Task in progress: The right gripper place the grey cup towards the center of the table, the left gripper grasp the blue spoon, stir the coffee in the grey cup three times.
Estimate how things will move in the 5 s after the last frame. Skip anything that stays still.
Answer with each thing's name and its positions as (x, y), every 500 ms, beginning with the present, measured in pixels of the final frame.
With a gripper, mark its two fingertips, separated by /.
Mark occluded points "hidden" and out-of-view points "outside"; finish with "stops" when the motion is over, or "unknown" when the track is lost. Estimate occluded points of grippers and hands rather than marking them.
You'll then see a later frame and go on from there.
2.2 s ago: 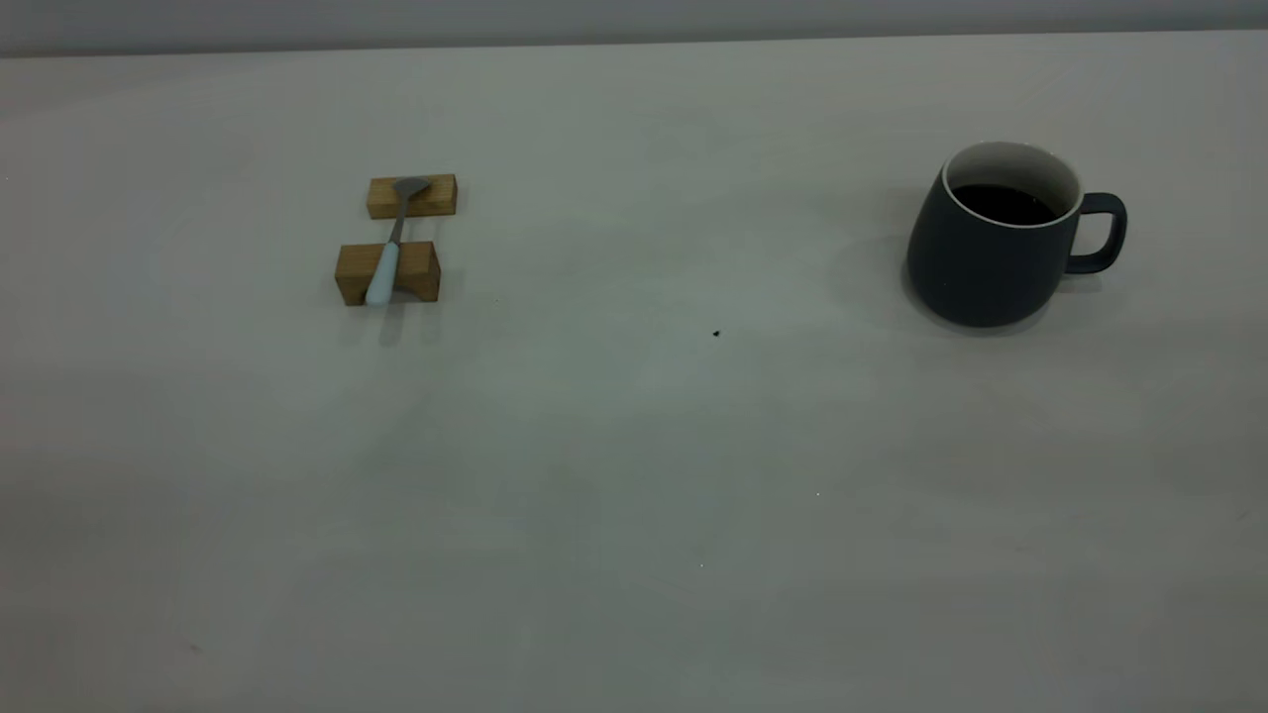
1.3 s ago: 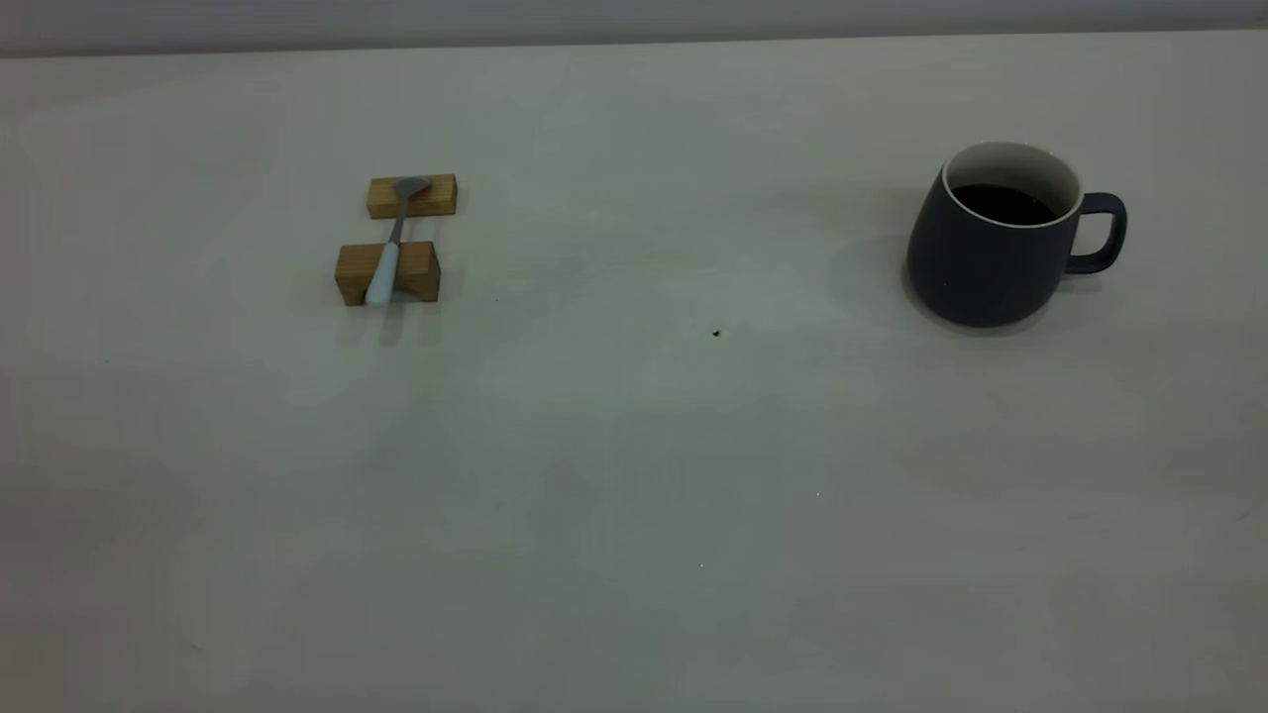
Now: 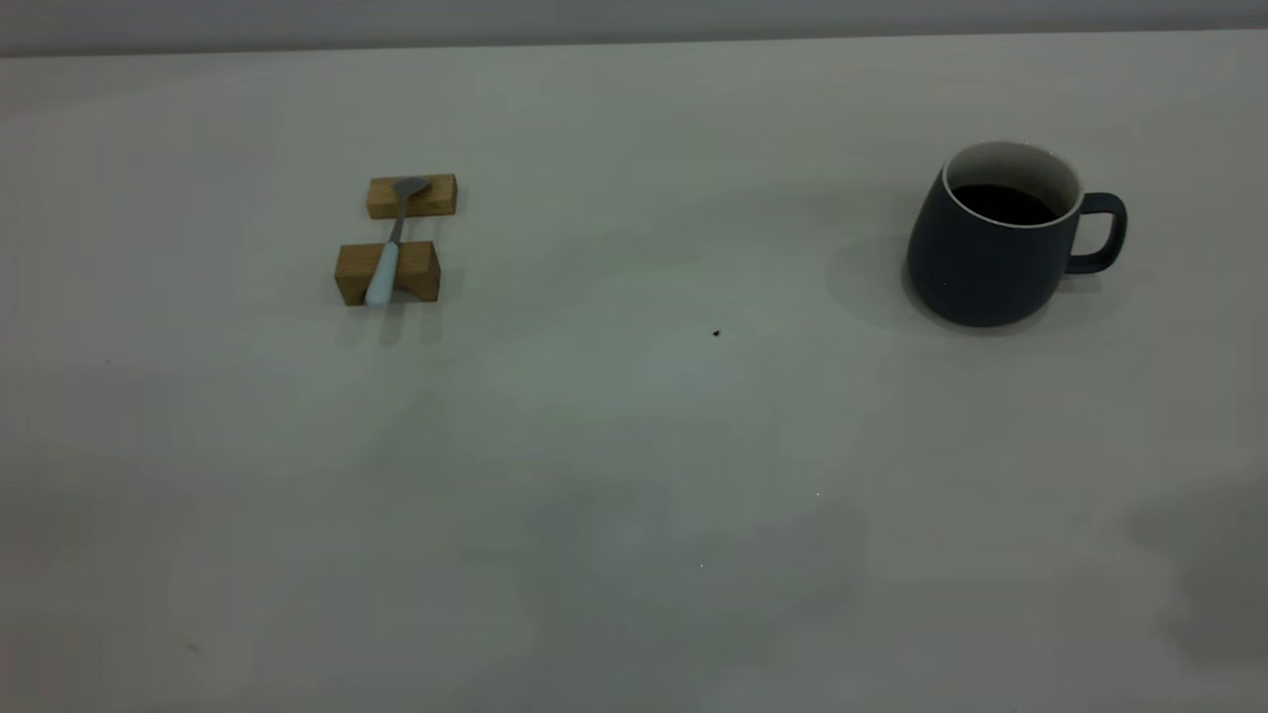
dark grey cup: (1002, 234) (1002, 233) (1002, 232) (994, 233) (938, 242) (809, 256) (701, 258) (689, 254) stops
robot's right gripper: outside outside (1147, 230)/(1161, 159) (1125, 245)/(1117, 174) (1013, 276)/(1000, 212) (888, 258)/(887, 239) (772, 264)/(775, 245) (760, 260)/(769, 226) (782, 151)/(823, 92) outside outside

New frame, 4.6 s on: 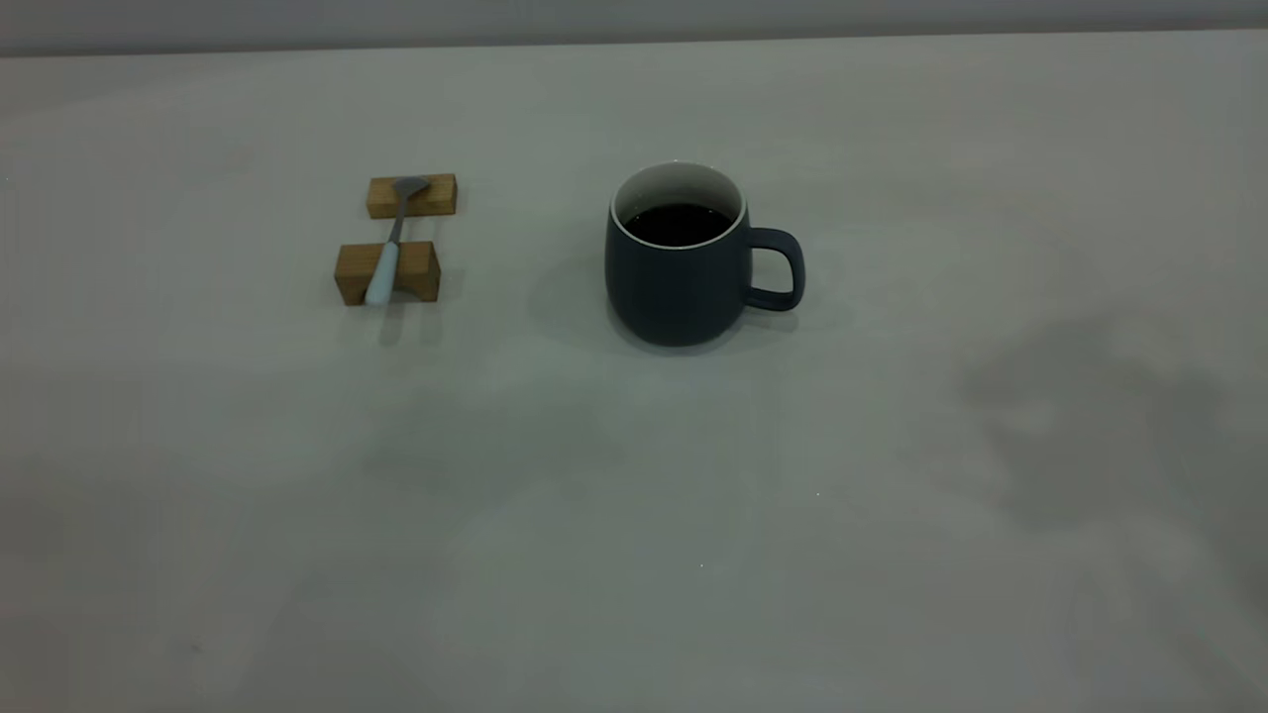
robot's left gripper: outside outside outside outside outside outside outside outside outside/(108, 60) (215, 205)/(322, 206) (311, 289)/(405, 286)

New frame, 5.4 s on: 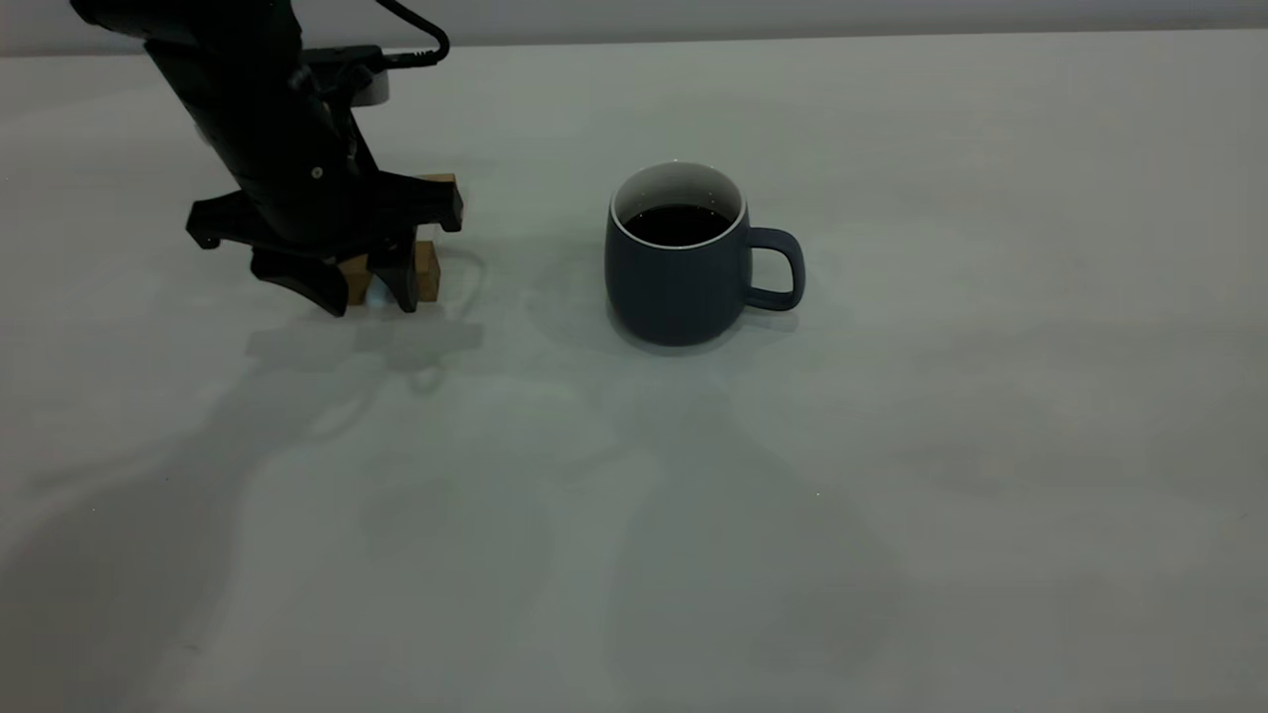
blue-handled spoon: (394, 242) (370, 155) (346, 68) (486, 24) (735, 8) (696, 79) (685, 155) (712, 200) (708, 203) (704, 200) (692, 181)
robot's left gripper: (344, 302)/(415, 299) (372, 303)/(397, 301) (320, 119)/(349, 116) (509, 27)/(535, 3) outside outside (745, 92)/(741, 74) (787, 100)/(780, 82) (766, 136)/(757, 122) (789, 70)/(782, 53) (723, 114)/(717, 101)

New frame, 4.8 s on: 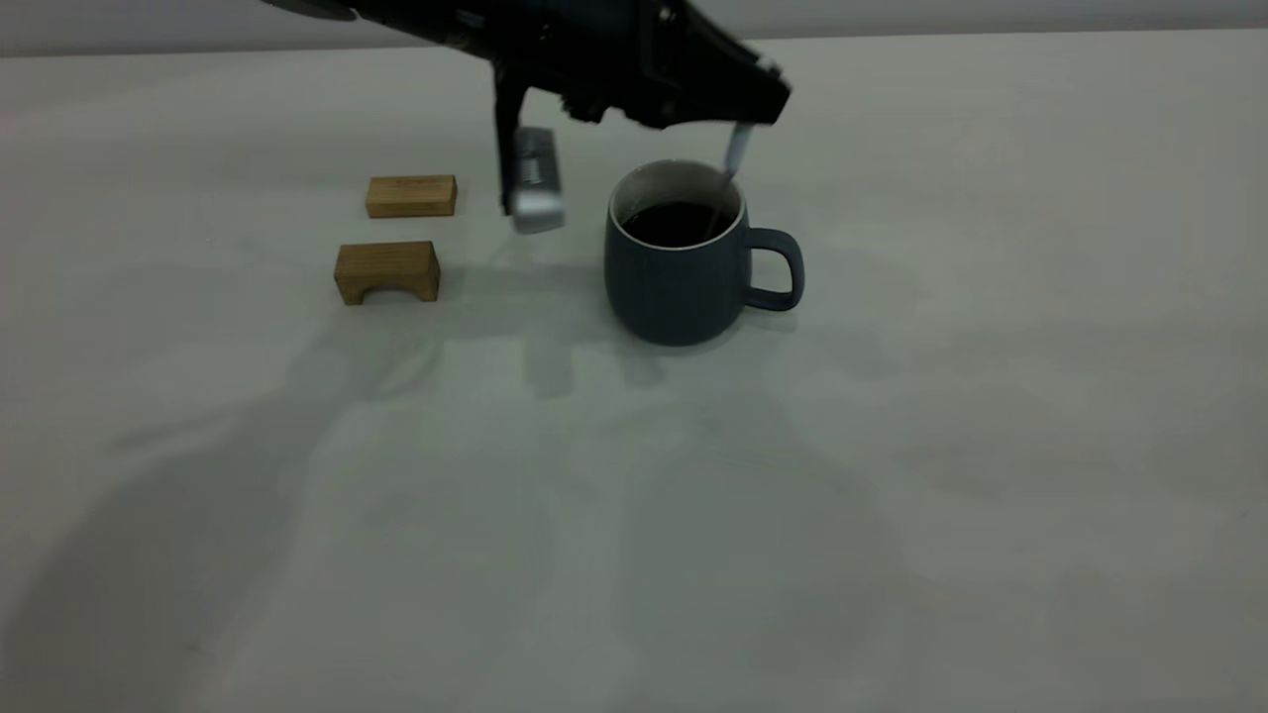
blue-handled spoon: (721, 200) (664, 163) (660, 187) (667, 193) (688, 177) (681, 225) (713, 214) stops
robot's left gripper: (782, 111)/(775, 99) (722, 65)/(716, 49) (750, 104)/(746, 90) (722, 81)/(717, 63) (752, 83)/(748, 64) (744, 148)/(742, 126) (772, 105)/(774, 58) outside outside outside outside

